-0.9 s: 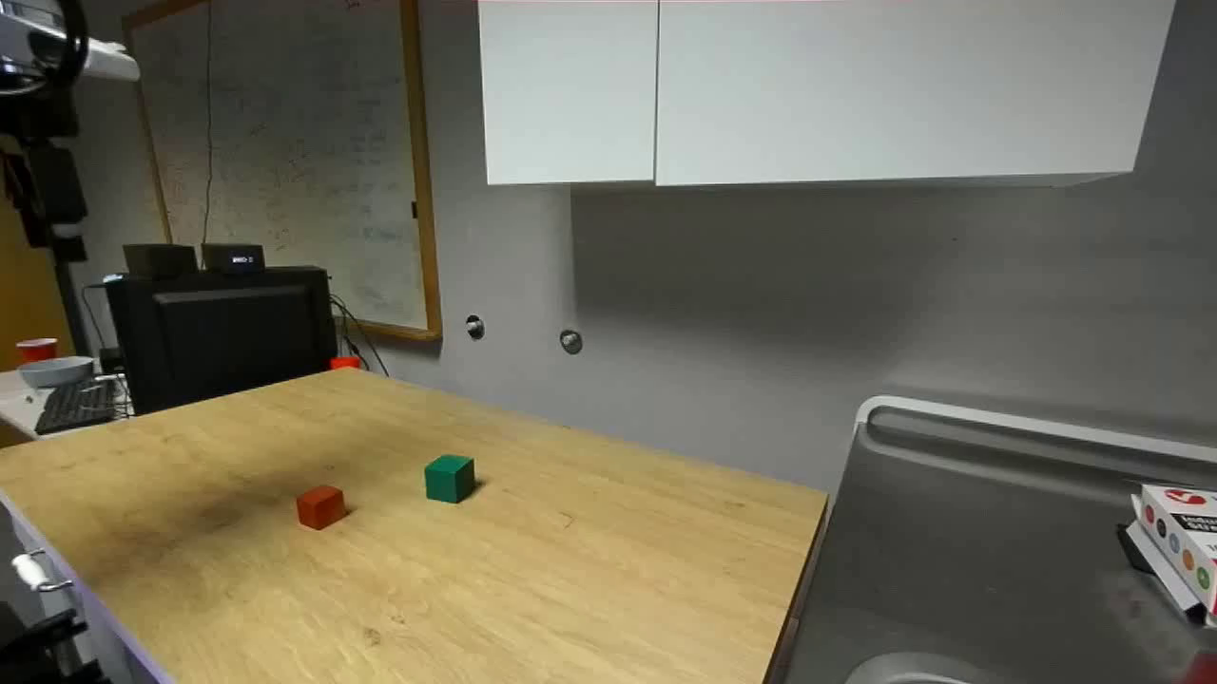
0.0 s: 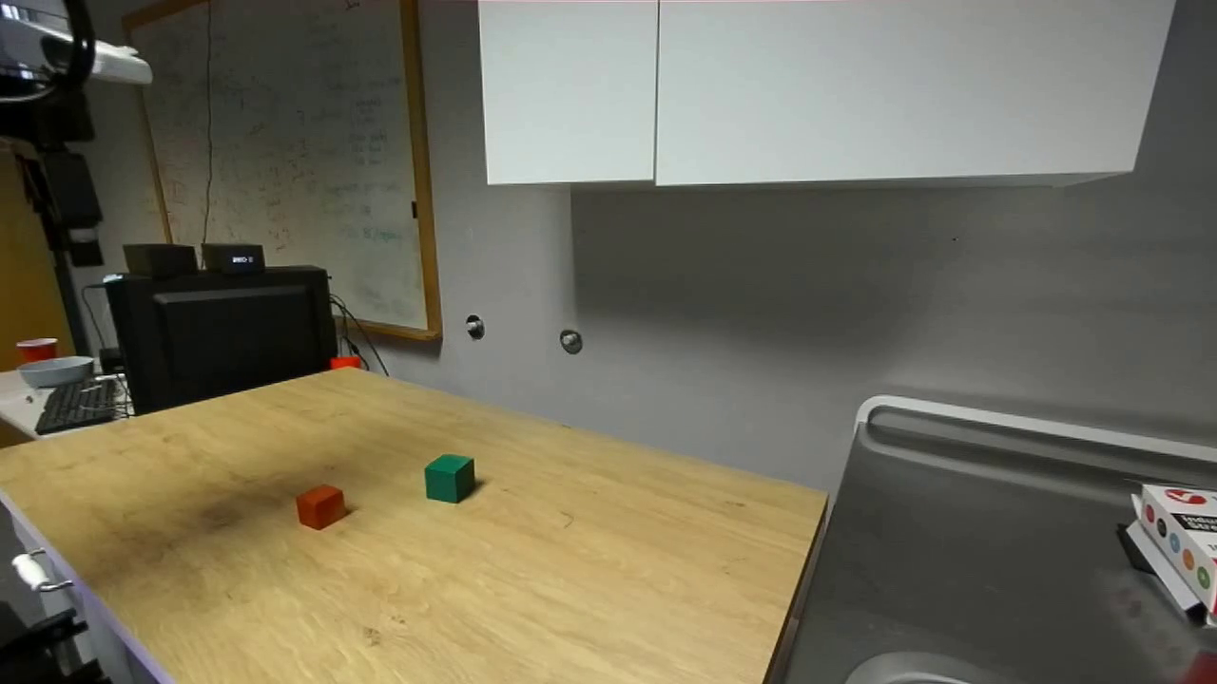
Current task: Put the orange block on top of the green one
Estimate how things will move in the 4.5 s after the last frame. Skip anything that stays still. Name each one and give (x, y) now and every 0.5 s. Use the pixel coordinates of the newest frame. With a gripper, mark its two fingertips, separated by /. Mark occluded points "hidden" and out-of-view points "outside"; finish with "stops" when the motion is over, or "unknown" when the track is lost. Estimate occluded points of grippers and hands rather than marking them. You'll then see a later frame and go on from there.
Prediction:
orange block: (319, 505) (319, 505) (319, 505) (319, 505) (319, 505) (319, 505) (318, 511) (346, 474) (392, 452) (440, 431)
gripper: (89, 267)/(66, 251) (188, 321)/(171, 299) (260, 401)/(247, 373) (298, 464)/(283, 436) (333, 494)/(316, 467) (336, 521)/(322, 492) (325, 530)/(317, 510) (352, 493)/(343, 476) (408, 431)/(396, 418) (448, 441)/(437, 427)

